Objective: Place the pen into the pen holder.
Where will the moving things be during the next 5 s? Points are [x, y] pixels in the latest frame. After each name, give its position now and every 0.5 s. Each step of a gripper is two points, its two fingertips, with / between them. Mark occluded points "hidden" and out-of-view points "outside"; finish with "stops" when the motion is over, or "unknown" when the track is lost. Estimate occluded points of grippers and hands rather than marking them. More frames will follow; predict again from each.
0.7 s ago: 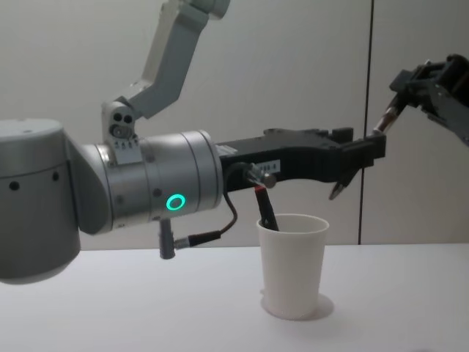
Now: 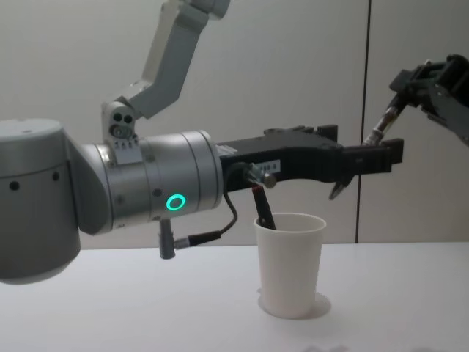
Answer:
black and silver click pen: [379, 131] [381, 129] [383, 127] [385, 125] [380, 109] [377, 98] [388, 90] [398, 84] [393, 95] [384, 109] [369, 119]
right gripper: [410, 92]/[398, 82] [412, 90]/[399, 80] [413, 88]/[400, 78] [414, 86]/[401, 76] [403, 67]/[391, 60] [395, 54]/[384, 50] [403, 44]/[394, 41] [414, 39]/[405, 36] [406, 50]/[398, 47] [395, 67]/[389, 64] [380, 79]/[374, 76]

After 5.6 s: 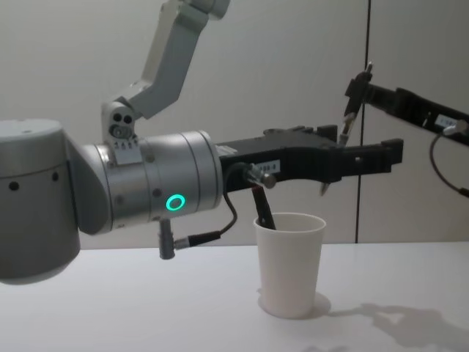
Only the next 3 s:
black and silver click pen: [346, 129] [335, 142] [325, 149] [318, 158] [311, 233] [309, 251] [309, 251]
right gripper: [356, 91]/[351, 88] [343, 106]/[338, 103] [333, 114]/[328, 111] [323, 118]/[319, 116] [307, 117]/[322, 121] [305, 110]/[323, 115] [313, 102]/[330, 108]

